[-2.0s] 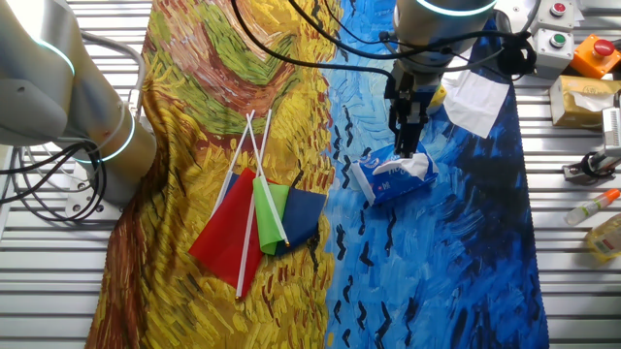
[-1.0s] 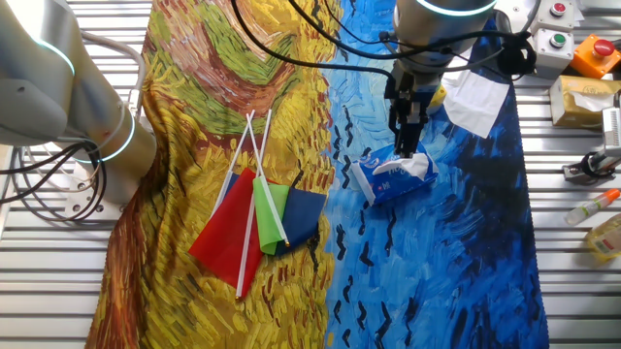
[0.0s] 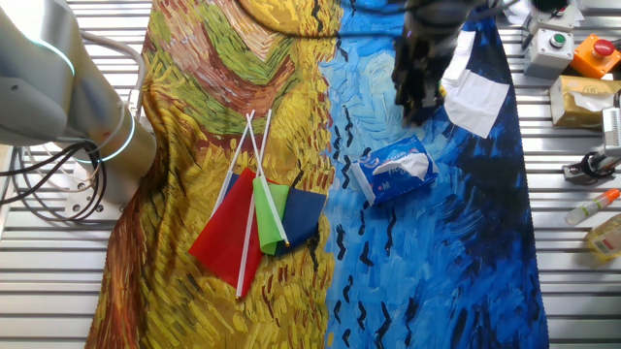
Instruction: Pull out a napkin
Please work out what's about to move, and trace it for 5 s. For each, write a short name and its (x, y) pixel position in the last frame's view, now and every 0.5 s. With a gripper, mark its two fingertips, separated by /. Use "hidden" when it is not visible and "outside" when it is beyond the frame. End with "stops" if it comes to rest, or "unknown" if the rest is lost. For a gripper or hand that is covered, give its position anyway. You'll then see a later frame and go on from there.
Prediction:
gripper: (398, 101)/(405, 138) (406, 102)/(410, 116) (409, 101)/(409, 101) (410, 98)/(410, 98) (410, 98)/(410, 98) (410, 98)/(410, 98) (410, 98)/(410, 98) (408, 92)/(411, 105) (408, 90)/(413, 112) (406, 98)/(411, 120) (404, 108)/(408, 129)

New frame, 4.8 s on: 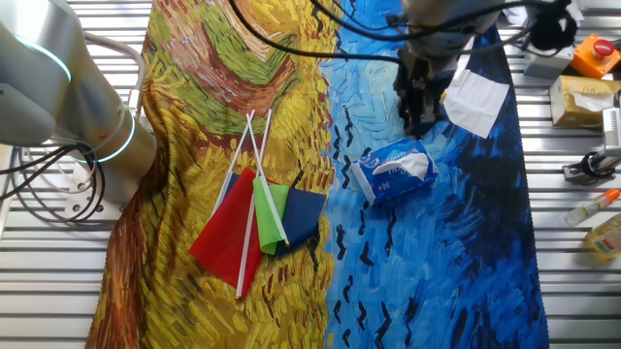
gripper: (403, 110)/(407, 131) (404, 119)/(408, 140) (410, 128)/(414, 149) (416, 135)/(420, 155) (412, 139)/(416, 159) (414, 142)/(418, 162) stops

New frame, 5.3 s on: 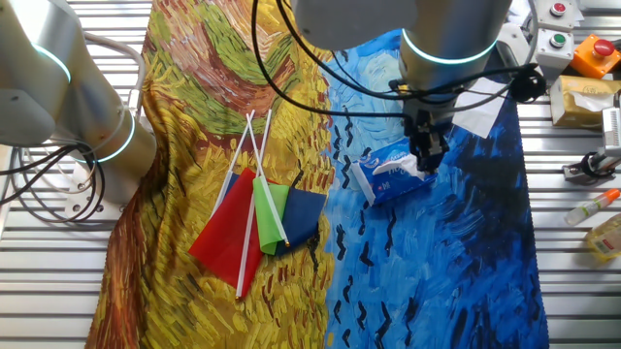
gripper: (412, 138)/(422, 166) (413, 137)/(423, 166) (412, 138)/(422, 166) (415, 149)/(424, 177) (417, 153)/(427, 180) (416, 158)/(423, 176) (415, 160)/(421, 178) (415, 161)/(420, 177) (417, 169)/(418, 169) (418, 166)/(418, 166) (417, 157)/(417, 157)

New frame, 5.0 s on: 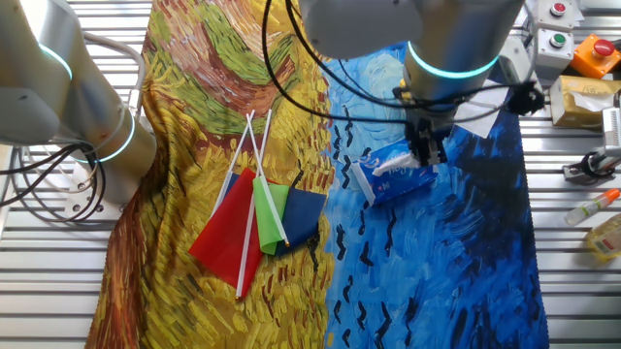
white napkin: (401, 163) (398, 159) (396, 155) (397, 147) (399, 139) (400, 131) (400, 126) (401, 122) (403, 119) stops
gripper: (417, 157)/(417, 157) (414, 147)/(414, 147) (410, 140)/(410, 140) (411, 123)/(411, 123) (411, 108)/(411, 108) (414, 96)/(414, 96) (413, 85)/(413, 85) (421, 78)/(421, 78) stops

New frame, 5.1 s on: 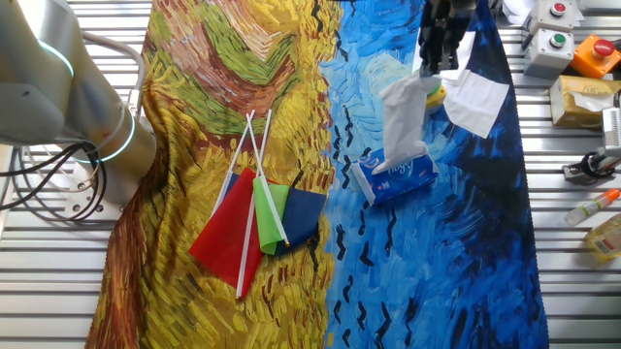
white napkin: (406, 115) (405, 114) (405, 115) (405, 115) (404, 115) (404, 115) (401, 99) (399, 79) (400, 62) (399, 51) (399, 43)
gripper: (424, 74)/(424, 74) (424, 75)/(424, 75) (424, 75)/(424, 75) (424, 75)/(424, 75) (424, 75)/(424, 75) (424, 75)/(424, 75) (423, 70)/(423, 70) (417, 49)/(417, 49) (415, 32)/(415, 32) (408, 12)/(408, 12) (410, 11)/(410, 11)

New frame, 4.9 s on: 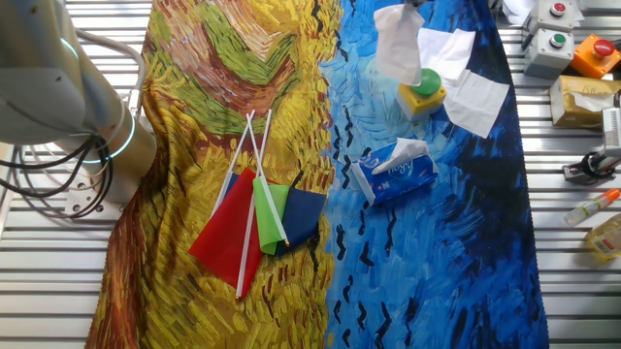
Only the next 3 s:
white napkin: (399, 44) (400, 43) (390, 74) stops

